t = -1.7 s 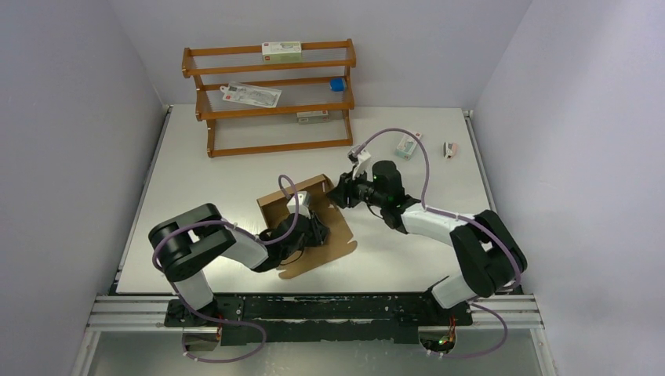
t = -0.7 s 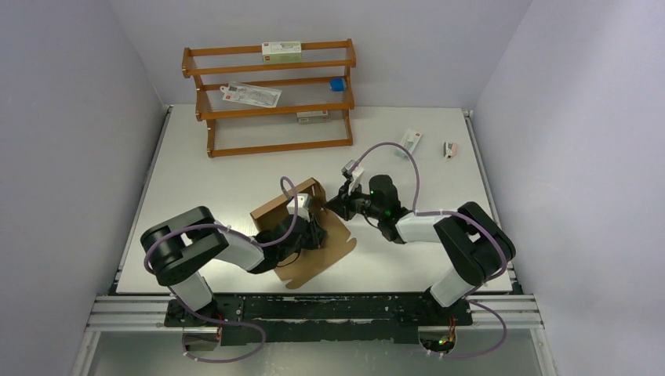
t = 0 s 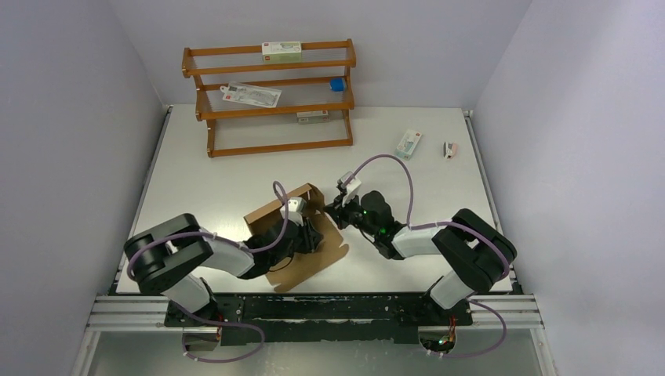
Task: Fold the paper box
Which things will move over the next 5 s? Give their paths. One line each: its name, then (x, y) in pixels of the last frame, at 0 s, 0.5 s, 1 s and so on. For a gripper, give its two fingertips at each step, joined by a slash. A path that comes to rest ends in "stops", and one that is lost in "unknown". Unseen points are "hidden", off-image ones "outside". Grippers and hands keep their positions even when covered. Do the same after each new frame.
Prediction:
brown cardboard box: (296, 235) (288, 234) (285, 234) (283, 234) (283, 234) (287, 233) (289, 233) (290, 233) (291, 234) (292, 236) (295, 239)
robot's left gripper: (317, 234)/(323, 235) (314, 228)/(326, 231) (268, 183)/(292, 182) (259, 190)/(286, 191) (264, 190)/(290, 191) (268, 189)/(293, 191) (269, 189)/(293, 193) (270, 189)/(293, 194) (272, 190)/(294, 195) (273, 193)/(294, 198) (277, 195)/(296, 201)
robot's right gripper: (324, 207)/(324, 207) (323, 208)/(323, 208) (322, 209)/(322, 209) (321, 209)/(321, 209) (316, 212)/(316, 211) (308, 213)/(310, 210) (318, 206)/(323, 200) (342, 178)/(348, 173) (319, 205)/(324, 197) (310, 212)/(316, 201) (311, 204)/(314, 199)

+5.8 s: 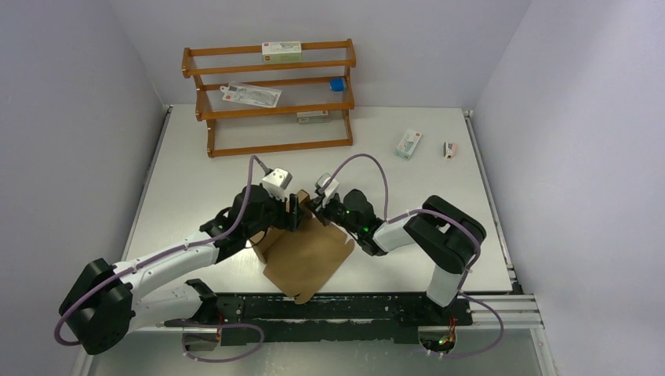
brown cardboard box: (301, 245) (305, 244) (309, 243) (309, 244) (309, 244) (309, 244) (311, 233) (308, 223) (300, 222) (295, 227) (292, 230)
robot's left gripper: (288, 204)/(305, 212) (295, 204)/(312, 211) (296, 205)/(314, 210) (289, 197)/(309, 202) (284, 186)/(307, 195) (295, 198)/(312, 211) (294, 200)/(300, 204) (265, 205)/(274, 205) (270, 222)/(277, 218) (255, 219)/(276, 207) (222, 169)/(255, 167)
robot's right gripper: (306, 203)/(307, 201) (309, 200)/(311, 198) (311, 198)/(313, 197) (309, 201)/(318, 195) (323, 205)/(347, 194) (350, 208)/(377, 203) (352, 208)/(380, 204) (353, 189)/(382, 184) (343, 186)/(374, 181) (315, 187)/(344, 175) (299, 203)/(323, 189)

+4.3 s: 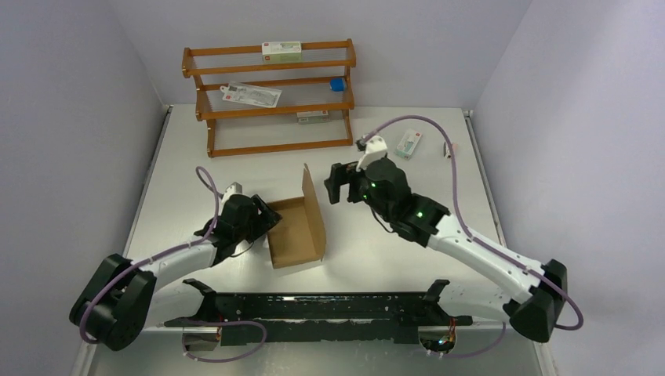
brown cardboard box: (296, 225) (292, 229) (294, 230) (306, 227) (313, 196) (305, 195) stops
robot's left gripper: (265, 227)/(280, 215) (234, 184)/(263, 177) (211, 178)/(244, 177) (205, 177)/(239, 176) (209, 178)/(242, 179) (215, 180)/(246, 183) (226, 168)/(258, 174) (235, 158)/(263, 167) (248, 165)/(266, 175) (256, 171)/(264, 175) (263, 175)/(267, 177)
robot's right gripper: (326, 180)/(358, 172) (302, 194)/(330, 180) (304, 203)/(315, 195) (310, 191)/(310, 191) (306, 168)/(306, 168) (299, 171)/(299, 161) (334, 167)/(342, 145) (341, 164)/(351, 144) (338, 172)/(344, 157) (339, 170)/(340, 165) (339, 170)/(339, 169)

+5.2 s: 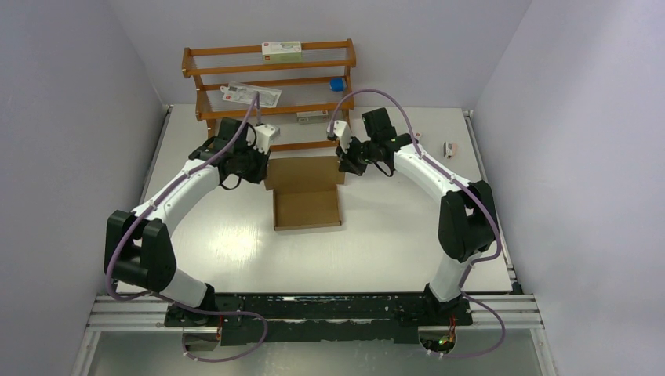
robot's left gripper: (265, 176)/(267, 177) (269, 181)/(270, 182) (273, 181)/(273, 181) (277, 181)/(278, 181) (278, 185)/(279, 184) (280, 190)/(281, 190) (282, 204)/(284, 203) (275, 214)/(284, 213) (253, 202)/(278, 199) (260, 192)/(280, 188) (267, 207)/(282, 204)
robot's right gripper: (339, 169)/(339, 169) (338, 167)/(338, 167) (339, 168)/(339, 168) (341, 173)/(342, 173) (341, 182)/(341, 182) (342, 186)/(342, 186) (343, 200)/(345, 200) (336, 206)/(355, 207) (339, 194)/(369, 196) (339, 179)/(365, 182) (337, 200)/(359, 201)

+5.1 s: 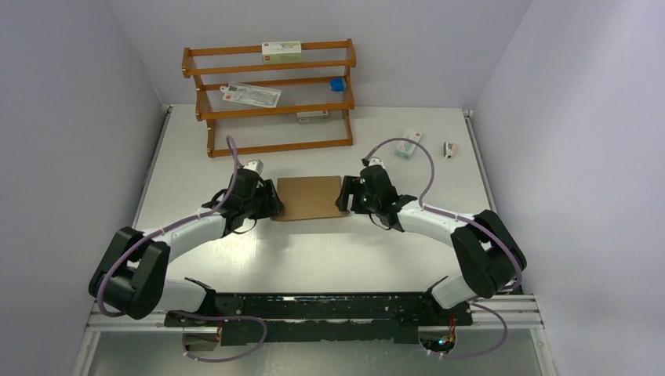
robot's left gripper: (269, 209)/(283, 206) (273, 210)/(283, 209) (280, 211)/(289, 211) (263, 209)/(283, 207) (229, 175)/(260, 174) (208, 184)/(241, 182) (210, 183)/(243, 183) (212, 184)/(244, 184) (213, 184)/(245, 184) (213, 172)/(245, 174) (232, 183)/(261, 188)
robot's right gripper: (337, 202)/(358, 203) (338, 207)/(351, 208) (342, 208)/(351, 209) (346, 201)/(364, 198) (317, 228)/(330, 209) (313, 235)/(321, 212) (317, 229)/(321, 213) (315, 216)/(315, 215) (302, 206)/(302, 205) (314, 184)/(314, 184) (321, 203)/(322, 201)

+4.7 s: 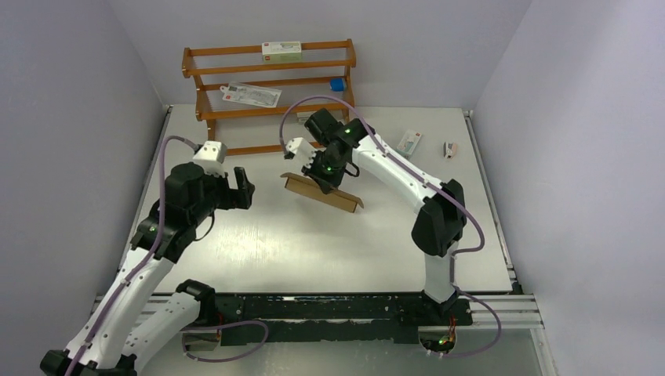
robot's left gripper: (222, 182)/(253, 185) (238, 186)/(266, 192) (246, 178)/(272, 185) (247, 178)/(272, 187) (254, 180)/(277, 188) (265, 174)/(281, 180) (274, 176)/(285, 181) (278, 177)/(286, 181) (281, 179)/(286, 181) stops
robot's right gripper: (325, 192)/(325, 192) (323, 198)/(324, 194) (321, 193)/(321, 193) (319, 194)/(321, 188) (321, 181)/(330, 164) (350, 188)/(366, 176) (352, 183)/(361, 178) (355, 186)/(360, 183) stops

